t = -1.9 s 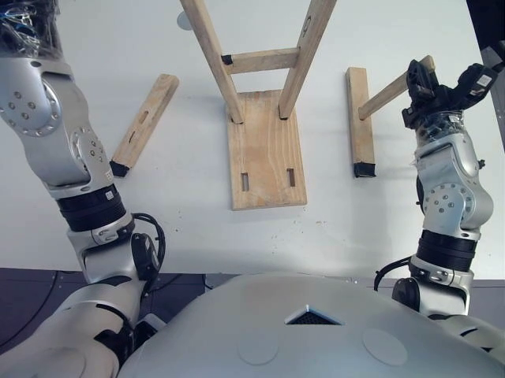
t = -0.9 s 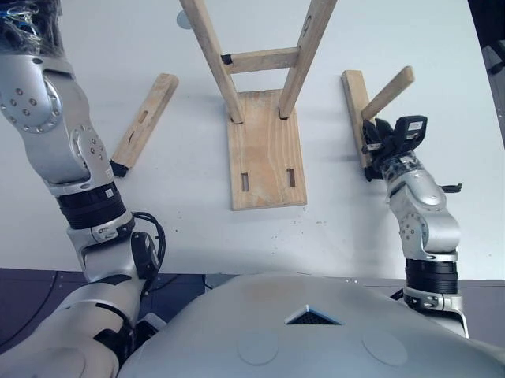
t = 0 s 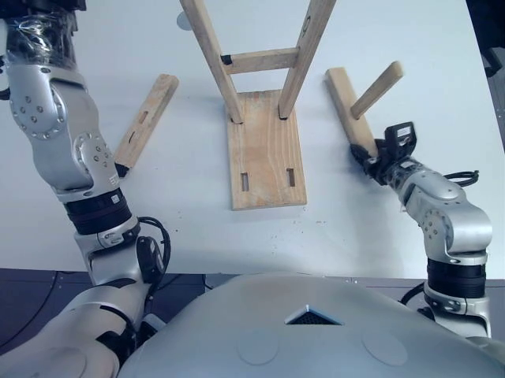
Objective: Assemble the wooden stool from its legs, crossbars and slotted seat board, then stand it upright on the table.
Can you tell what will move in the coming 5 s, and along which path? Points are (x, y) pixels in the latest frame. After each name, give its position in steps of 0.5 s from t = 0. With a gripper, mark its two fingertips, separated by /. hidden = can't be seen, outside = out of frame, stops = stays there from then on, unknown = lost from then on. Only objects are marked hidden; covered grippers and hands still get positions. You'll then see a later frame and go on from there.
wooden leg with crossbar: (361, 111) (363, 36) (345, 19) (328, 28) (275, 55) (214, 105) (197, 143) (207, 152) (231, 158) (219, 121) (219, 121)
wooden seat board with two legs: (264, 110) (264, 110) (264, 110) (264, 110) (264, 110) (264, 110) (264, 110) (264, 110) (264, 110) (257, 87) (257, 89)
left gripper: outside (320, 0)/(296, 0) (329, 0)/(304, 0) (336, 1)/(311, 0) (292, 61)/(271, 53) (237, 140)/(222, 124) (217, 172)/(209, 149) (220, 178)/(214, 150) (238, 183)/(233, 156) (216, 162)/(211, 132) (174, 150)/(148, 120)
right gripper: (351, 144)/(372, 139) (355, 69)/(380, 55) (345, 69)/(369, 46) (333, 92)/(355, 65) (337, 106)/(356, 83) (346, 119)/(361, 104) (348, 124)/(365, 111) (348, 127)/(365, 114) (345, 131)/(362, 118) (341, 134)/(360, 120) (339, 139)/(358, 126)

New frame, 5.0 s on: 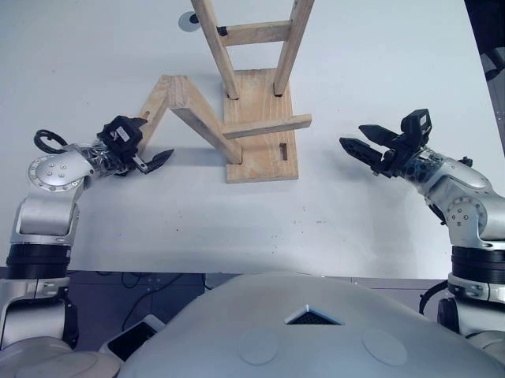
slotted wooden leg: (144, 124) (144, 124) (144, 124) (146, 125) (139, 77) (142, 5) (187, 13) (238, 34) (299, 77) (360, 120) (365, 109)
left gripper: (174, 150)/(148, 120) (153, 139)/(131, 127) (150, 139)/(124, 125) (152, 144)/(126, 130) (155, 87)/(135, 80) (178, 0)/(158, 0) (218, 0)/(199, 0) (226, 0)/(203, 0) (186, 0)/(153, 0) (146, 0)/(103, 0) (156, 0)/(108, 0)
right gripper: (339, 139)/(358, 126) (339, 140)/(358, 128) (338, 141)/(357, 128) (336, 142)/(355, 131) (356, 86)/(377, 79) (362, 0)/(385, 0) (301, 0)/(322, 0) (274, 22)/(292, 18) (299, 77)/(313, 63) (324, 132)/(333, 108) (333, 129)/(335, 103)

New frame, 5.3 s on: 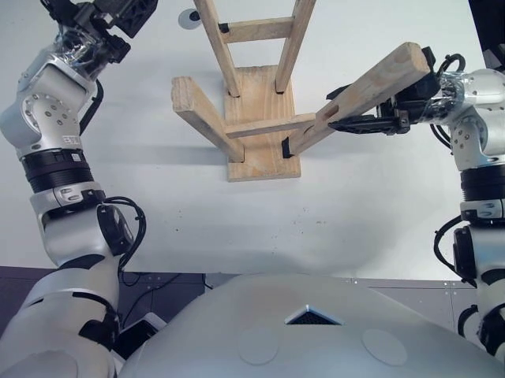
wooden leg with crossbar: (221, 120) (216, 130) (211, 124) (207, 104) (210, 94) (194, 85) (186, 83) (186, 83) (183, 83) (183, 82) (185, 79)
slotted wooden leg: (359, 98) (339, 105) (330, 94) (320, 81) (324, 78) (305, 74) (296, 74) (294, 74) (284, 76) (282, 76) (287, 75)
wooden seat board with two legs: (259, 86) (248, 91) (245, 90) (250, 75) (257, 71) (246, 64) (241, 63) stops
left gripper: (163, 0)/(114, 0) (160, 0)/(118, 0) (170, 0)/(130, 0) (211, 0)/(178, 0) outside outside outside (266, 125)/(271, 90) (269, 138)/(268, 116) (267, 76)/(258, 53) (208, 13)/(184, 2)
right gripper: (327, 124)/(326, 97) (309, 135)/(305, 106) (301, 126)/(297, 98) (294, 114)/(291, 87) (298, 111)/(296, 83) (280, 106)/(280, 78) (272, 106)/(272, 77) (271, 106)/(271, 78) (265, 108)/(265, 80) (265, 110)/(270, 78) (279, 151)/(279, 118)

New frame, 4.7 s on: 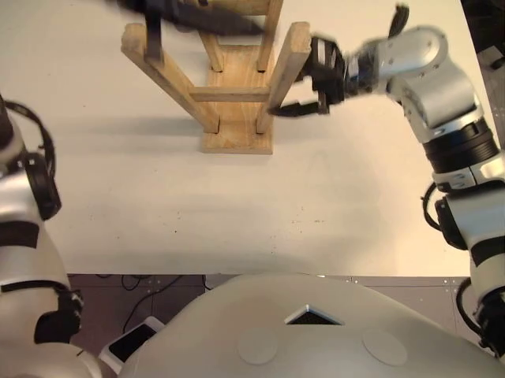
wooden leg with crossbar: (183, 80) (186, 78) (240, 88) (295, 97) (331, 103) (346, 107) (349, 101) (353, 85) (338, 63) (328, 63) (328, 63)
slotted wooden leg: (284, 76) (290, 74) (309, 59) (328, 44) (340, 45) (344, 48) (337, 59) (320, 87) (311, 120) (304, 120) (304, 120)
wooden seat board with two legs: (238, 63) (241, 61) (236, 74) (231, 87) (243, 95) (250, 103) (249, 116) (246, 144) (252, 132) (241, 130) (241, 130)
left gripper: (264, 31)/(252, 4) (170, 0)/(138, 0) (188, 56)/(166, 43) (206, 112)/(193, 86) (219, 142)/(211, 114) (228, 151)/(220, 125) (233, 139)/(222, 120) (224, 150)/(216, 138) (226, 110)/(219, 113) (206, 104)/(199, 111) (202, 149)/(193, 127)
right gripper: (267, 111)/(275, 76) (286, 178)/(282, 146) (285, 166)/(290, 136) (284, 154)/(297, 126) (294, 157)/(313, 132) (308, 159)/(322, 137) (313, 152)/(326, 135) (325, 154)/(335, 143) (319, 138)/(325, 135) (336, 107)/(336, 119) (326, 154)/(332, 134)

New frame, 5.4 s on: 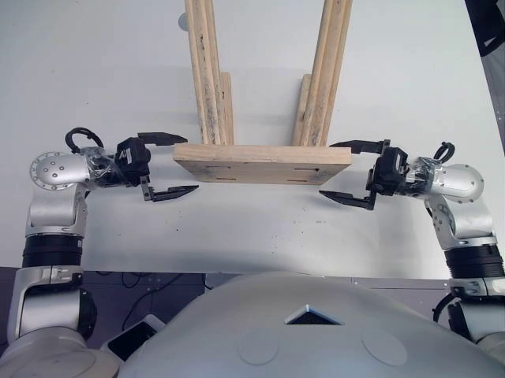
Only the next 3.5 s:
wooden leg with crossbar: (328, 63) (328, 63) (328, 66) (339, 51) hidden (291, 7) (276, 6) (281, 6)
slotted wooden leg: (304, 120) (304, 120) (304, 123) (330, 118) (336, 87) (322, 46) (300, 42) (299, 43)
wooden seat board with two legs: (241, 130) (241, 129) (240, 134) (268, 96) (271, 34) (241, 14) (207, 13) (209, 16)
left gripper: (199, 186)/(188, 140) (203, 174)/(194, 148) (204, 179)/(196, 160) (183, 110)/(178, 110) (174, 14)/(176, 32) (162, 0)/(170, 4) (90, 2)/(119, 13) (43, 5)/(85, 32)
right gripper: (319, 191)/(329, 146) (318, 183)/(329, 158) (320, 183)/(330, 164) (373, 120)/(377, 115) (402, 46)/(398, 60) outside outside (451, 0)/(418, 0)

